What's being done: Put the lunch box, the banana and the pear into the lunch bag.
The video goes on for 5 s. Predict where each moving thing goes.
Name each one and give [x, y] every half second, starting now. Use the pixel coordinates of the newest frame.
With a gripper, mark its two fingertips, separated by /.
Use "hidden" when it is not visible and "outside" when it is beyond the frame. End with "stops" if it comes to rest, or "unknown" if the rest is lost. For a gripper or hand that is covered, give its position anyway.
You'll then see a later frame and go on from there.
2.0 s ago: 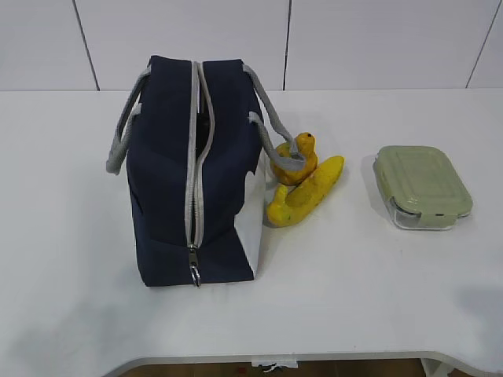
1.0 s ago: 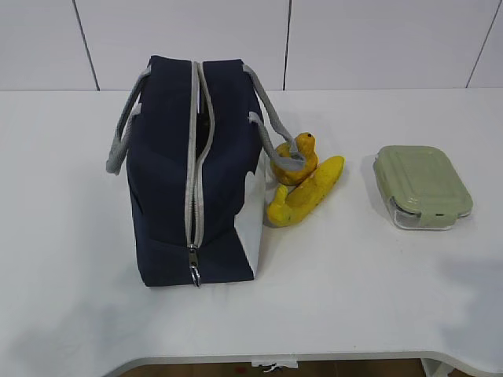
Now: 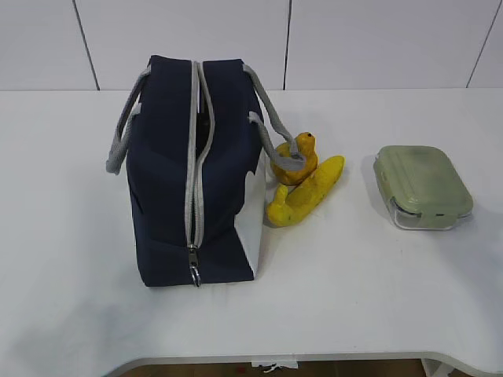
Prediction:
glass lunch box with green lid: [423, 187] [423, 187] [423, 187] [423, 187] [423, 187] [423, 187] [423, 187] [421, 187] [413, 187] [409, 187] [409, 186]
robot's right gripper: outside outside outside outside outside [458, 168]/[475, 191] [445, 174]/[461, 198] [436, 175]/[452, 200] [427, 172]/[443, 194] [425, 174]/[441, 195] [418, 176]/[428, 190]

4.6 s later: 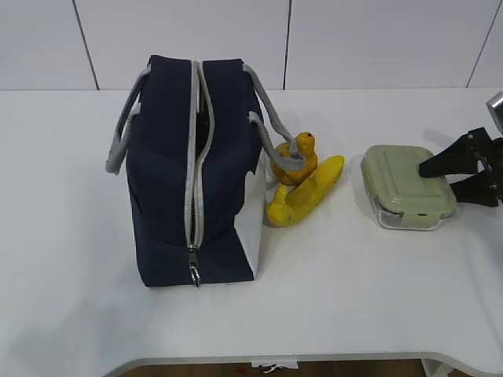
glass lunch box with green lid: [409, 187] [409, 185] [409, 184] [414, 164] [425, 121] [402, 82] [320, 66] [275, 34] [251, 38] [224, 59] [229, 102]
robot's left gripper: outside outside outside outside outside outside [42, 99]/[62, 80] [125, 111]/[148, 98] [150, 128]/[158, 124] [148, 140]/[149, 140] [147, 142]/[148, 141]
robot's right gripper: [423, 174]/[439, 195] [418, 176]/[428, 190] [419, 175]/[429, 190] [432, 152]/[444, 170] [447, 110]/[460, 130] [422, 56]/[434, 79] [337, 48]/[349, 75] outside/[310, 29] outside/[291, 26] [251, 23]/[266, 52] [246, 83]/[263, 103]

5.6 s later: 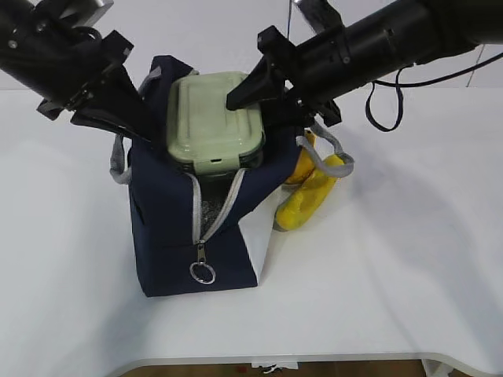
glass lunch box with green lid: [215, 126] [210, 160] [187, 169] [184, 183] [182, 193] [180, 195] [179, 197] stops
navy lunch bag with grey handles: [206, 177] [206, 179] [189, 182] [189, 186] [189, 186] [188, 186] stops
robot's left gripper: [155, 135]/[156, 135] [157, 132]/[158, 131] [152, 136]/[153, 135] [148, 138]/[149, 138] [148, 139]/[149, 139] [141, 144]/[142, 144] [133, 151]/[134, 151] [126, 155]/[127, 155] stops
robot's right gripper: [232, 105]/[251, 122] [220, 126]/[239, 141] [188, 158]/[208, 170] [191, 176]/[211, 189] [199, 170]/[232, 183] [234, 121]/[270, 125] [315, 82]/[357, 75] [359, 150]/[407, 148] [336, 166]/[381, 176] [316, 173]/[354, 188] [304, 176]/[339, 193]

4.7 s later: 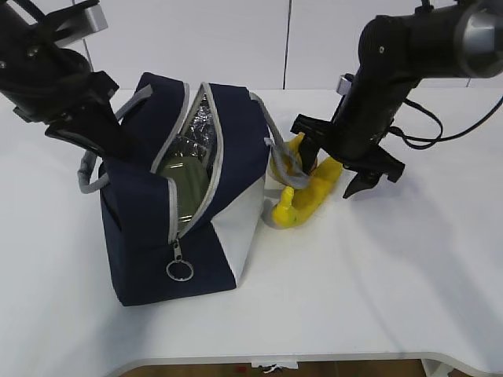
yellow banana: [309, 194] [309, 194] [311, 204] [320, 210] [340, 220] [362, 193] [323, 115] [267, 64] [222, 98] [208, 124] [194, 149]
robot's left gripper: [125, 155]/[126, 155] [125, 156]/[126, 156] [123, 157]/[124, 156] [123, 157]/[124, 157] [123, 157]/[124, 157] [123, 157]/[124, 157] [123, 157]/[124, 157] [122, 157]/[123, 157] [123, 158]/[124, 157] [141, 148]/[142, 148] [141, 146]/[142, 145]
robot's right gripper: [307, 174]/[343, 192] [304, 180]/[339, 197] [307, 193]/[342, 210] [320, 202]/[357, 216] [332, 212]/[353, 219] [348, 185]/[370, 185] [349, 83]/[373, 84] [227, 30]/[246, 44] [198, 77]/[215, 90] [185, 114]/[202, 121] [182, 121]/[213, 133]

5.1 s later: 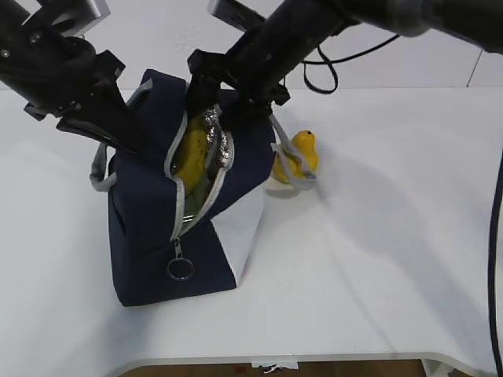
yellow banana: [191, 156] [188, 156] [187, 156] [186, 156] [186, 156] [186, 156] [185, 156] [184, 156] [184, 160] stops
yellow pear: [295, 160] [295, 160] [295, 160] [295, 160] [295, 160] [297, 156] [296, 126] [275, 50] [223, 113] [199, 151] [211, 157]
robot's left gripper: [141, 146]/[142, 145] [136, 149]/[137, 148] [133, 152]/[134, 152] [133, 153]/[134, 153] [133, 154]/[134, 154] [132, 155]/[133, 155] [132, 156]/[133, 156] [130, 157]/[131, 157] [130, 155]/[131, 155] [138, 150]/[139, 150] [137, 151]/[138, 151]
robot's right gripper: [188, 115]/[221, 124] [247, 73]/[285, 72] [311, 77]/[349, 80] [296, 116]/[331, 122] [289, 137]/[323, 143] [293, 144]/[314, 148] [301, 113]/[316, 115] [284, 15]/[300, 23] [223, 90]/[240, 95] [181, 126]/[214, 133] [223, 97]/[261, 94]

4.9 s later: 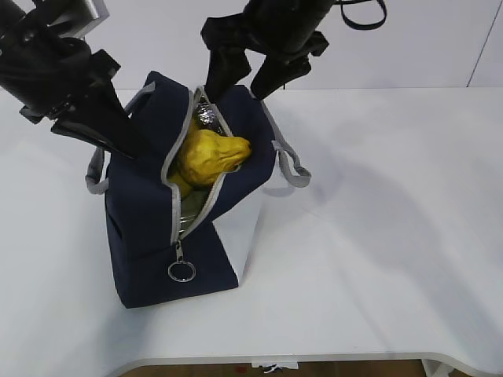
yellow banana: [184, 163] [184, 163] [184, 163] [194, 170] [229, 168] hidden hidden hidden hidden hidden hidden
yellow pear: [211, 157] [214, 156] [217, 158] [220, 154] [254, 149] [284, 145] [292, 156] hidden hidden hidden hidden
navy lunch bag with grey handles: [187, 187] [188, 187] [188, 187] [192, 183] [239, 169] [277, 165] [283, 173] stops
robot's left gripper: [137, 151]/[138, 151] [137, 151]/[138, 151] [137, 151]/[138, 151] [138, 151]/[139, 150] [191, 121]/[192, 120] [226, 116]/[227, 115] [229, 122]/[245, 109] [189, 125]/[207, 111] [109, 155]/[131, 152] [88, 143]/[111, 142] [87, 144]/[110, 142]
robot's right gripper: [214, 98]/[253, 96] [240, 116]/[277, 108] [246, 139]/[272, 133] [260, 130]/[260, 130] [306, 87]/[306, 87] [311, 90]/[314, 90] [287, 98]/[322, 91] [297, 57]/[335, 50] [340, 11]/[384, 5] [368, 92]/[410, 81] [352, 118]/[392, 106]

